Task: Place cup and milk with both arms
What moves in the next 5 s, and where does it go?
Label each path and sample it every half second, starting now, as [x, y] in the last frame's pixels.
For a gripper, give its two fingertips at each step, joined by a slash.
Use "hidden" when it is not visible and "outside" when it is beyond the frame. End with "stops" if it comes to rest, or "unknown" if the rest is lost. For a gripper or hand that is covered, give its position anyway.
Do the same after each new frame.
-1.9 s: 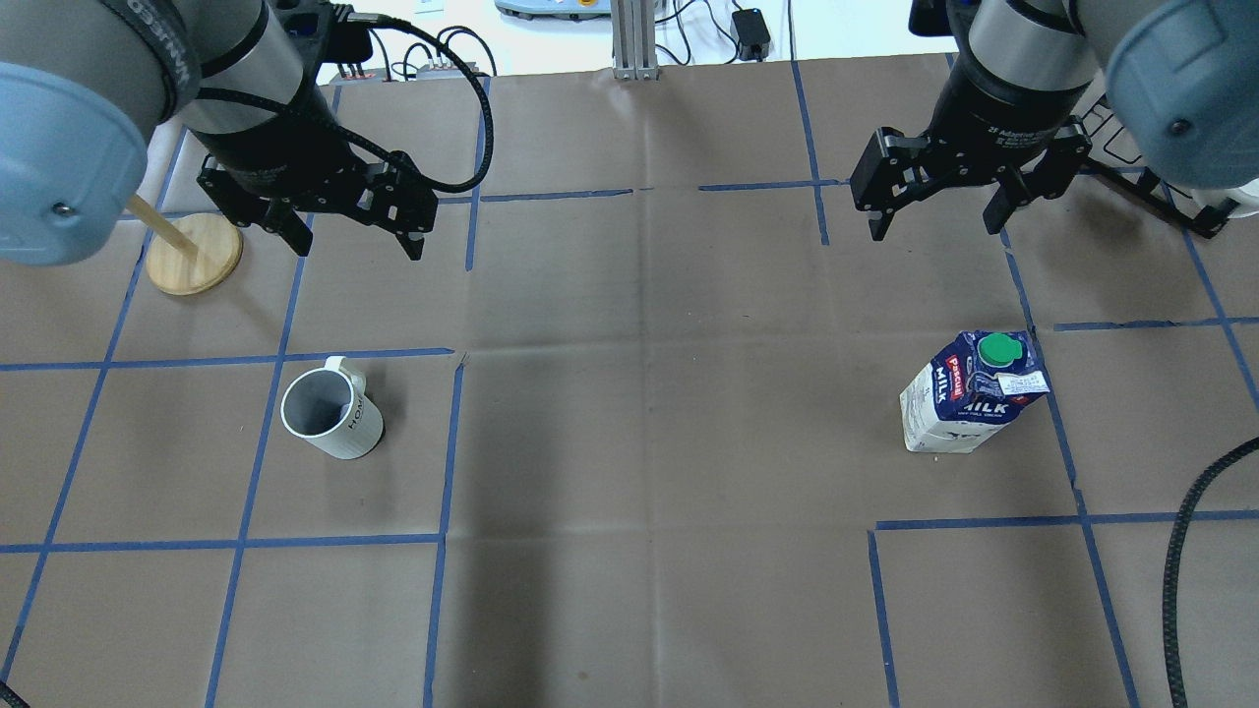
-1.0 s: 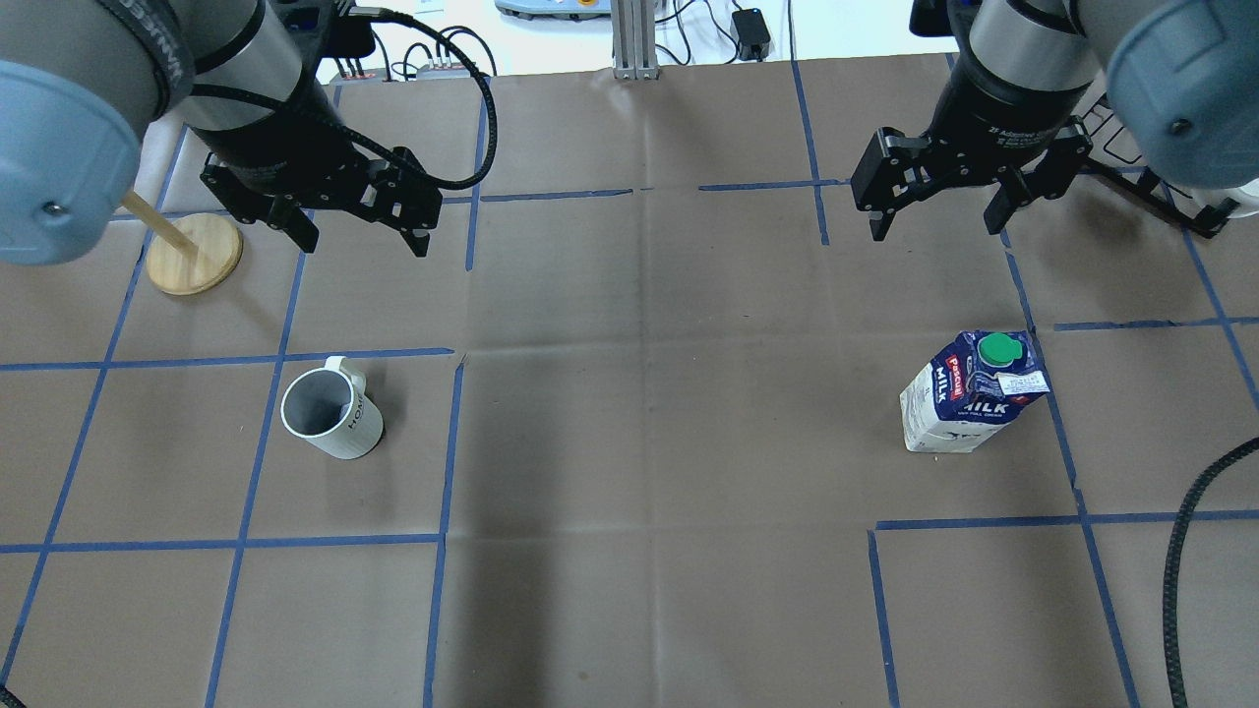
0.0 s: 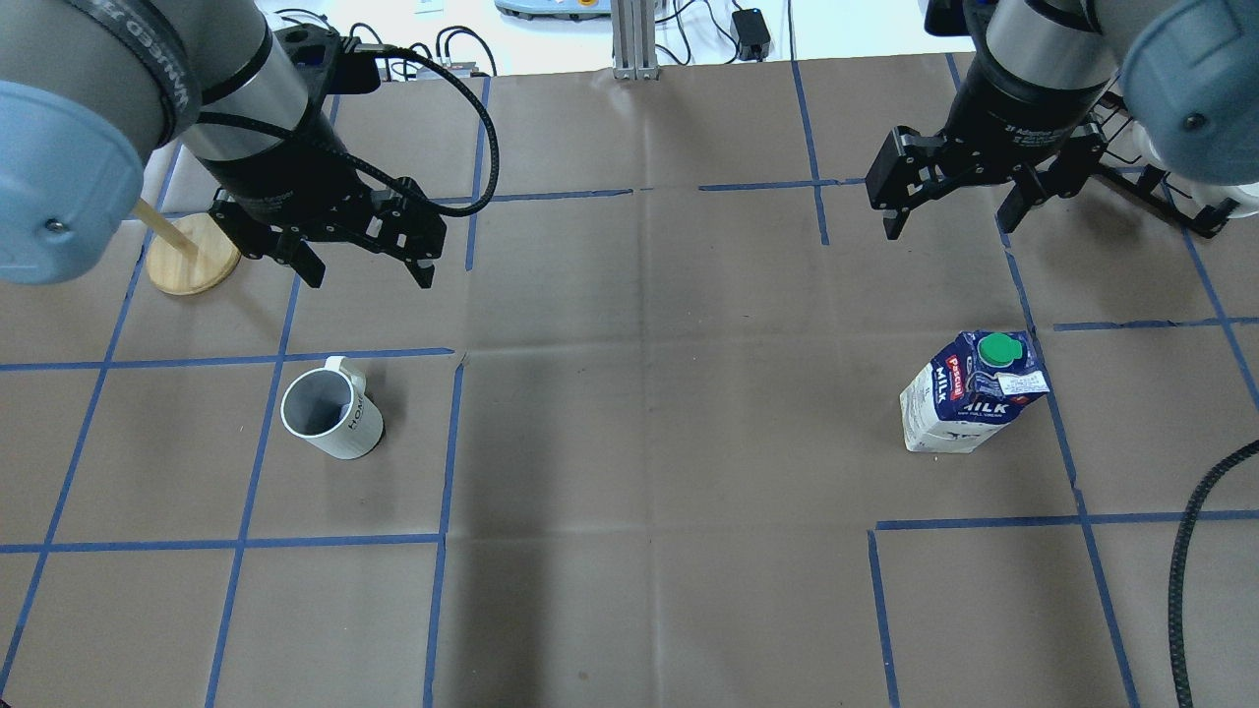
white mug: [333, 411] [333, 411] [333, 411] [333, 411] [333, 411] [333, 411] [327, 412] [333, 382] [426, 280] [514, 222] [557, 221]
robot's left gripper: [325, 279]/[424, 279] [287, 286]/[380, 284] [252, 336]/[332, 335] [258, 373]/[331, 369] [267, 387]/[338, 384] [267, 397]/[334, 395] [278, 419]/[304, 417] [288, 390]/[290, 389] [373, 277]/[376, 277] [480, 214]/[483, 214] [522, 225]/[524, 225]

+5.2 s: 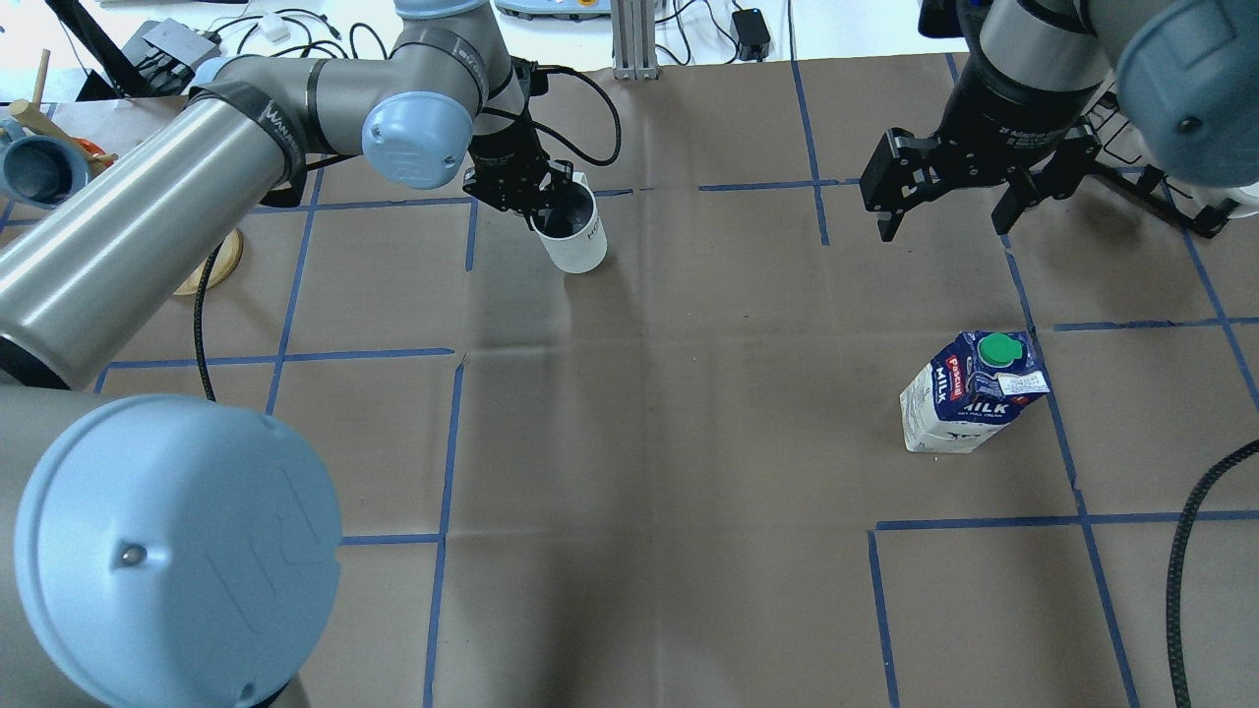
white mug: [569, 224] [598, 223] [606, 230] stops
robot's left gripper: [534, 223]/[537, 223] [565, 218]/[568, 218] [570, 227]/[573, 227] [536, 224]/[585, 224] [426, 198]/[509, 201] [313, 290]/[412, 293] [274, 316]/[377, 315] [262, 323]/[366, 320] stops
robot's right gripper: [889, 231]/[994, 225] [889, 231]/[994, 225] [889, 231]/[994, 225] [889, 231]/[994, 225] [901, 239]/[1006, 231] [987, 291]/[1091, 286] [987, 323]/[1088, 320] [973, 326]/[1068, 324] [951, 362]/[1039, 360] [948, 367]/[1034, 365] [958, 362]/[1019, 360]

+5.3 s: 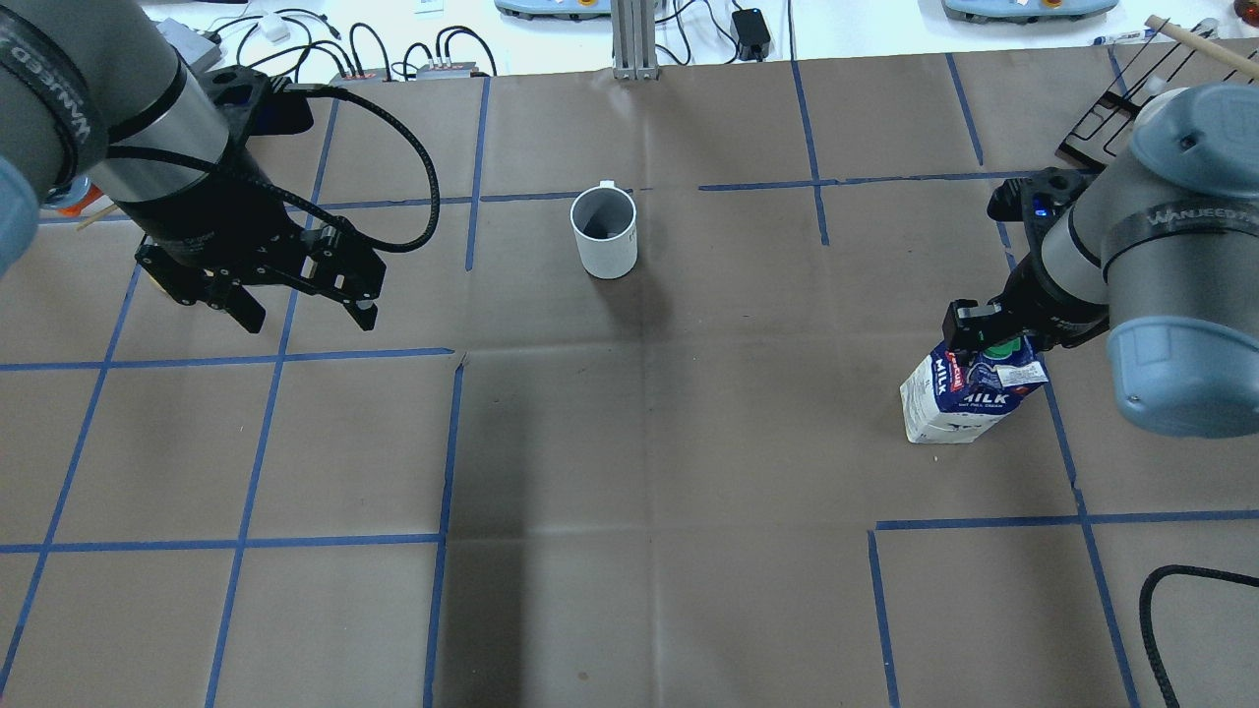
blue and white milk carton: [970, 385] [991, 349] [987, 301] [902, 229] [760, 211] [704, 213] [674, 214] stops
robot's right gripper: [961, 354]/[1017, 353] [975, 333]/[1024, 332] [1003, 263]/[1057, 261] [898, 180]/[947, 175] [739, 165]/[785, 162] [679, 171]/[723, 172] [659, 171]/[701, 173] [657, 171]/[698, 174] [640, 158]/[714, 163] [680, 170]/[763, 168] [785, 202]/[882, 199]

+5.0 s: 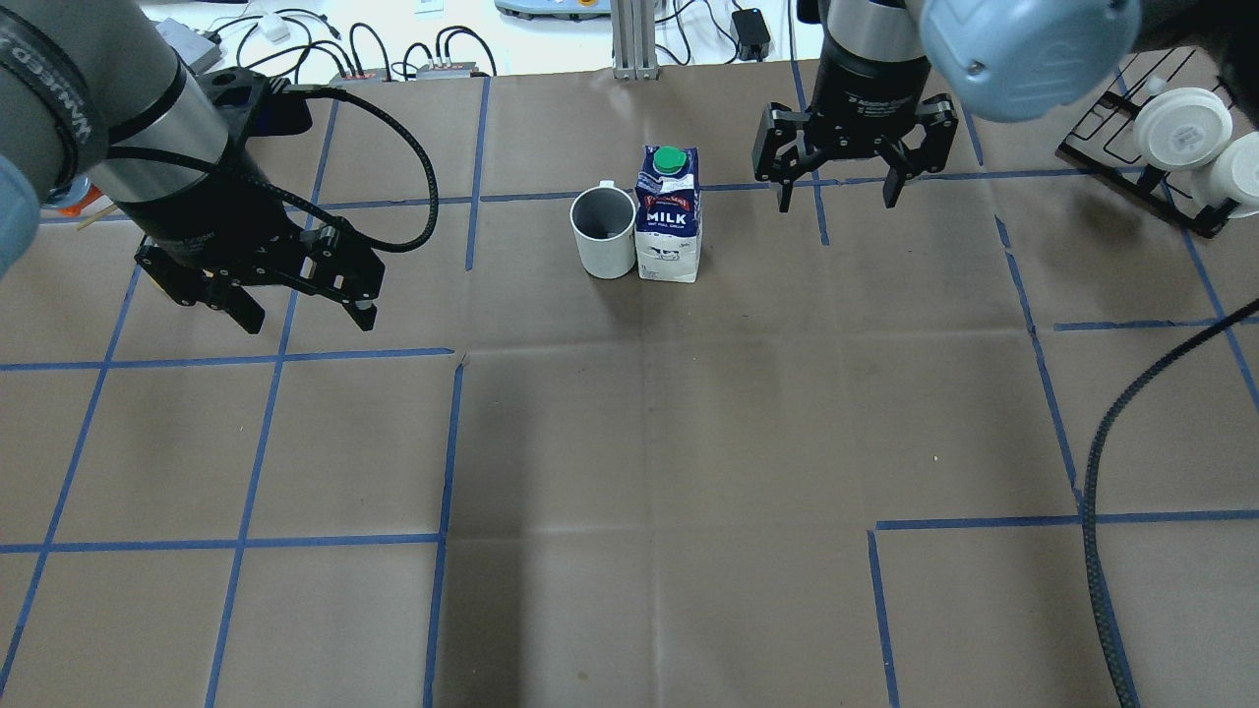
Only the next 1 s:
robot's right gripper: [792, 204]/[889, 200] [852, 245]/[955, 244] [860, 246]/[964, 245]

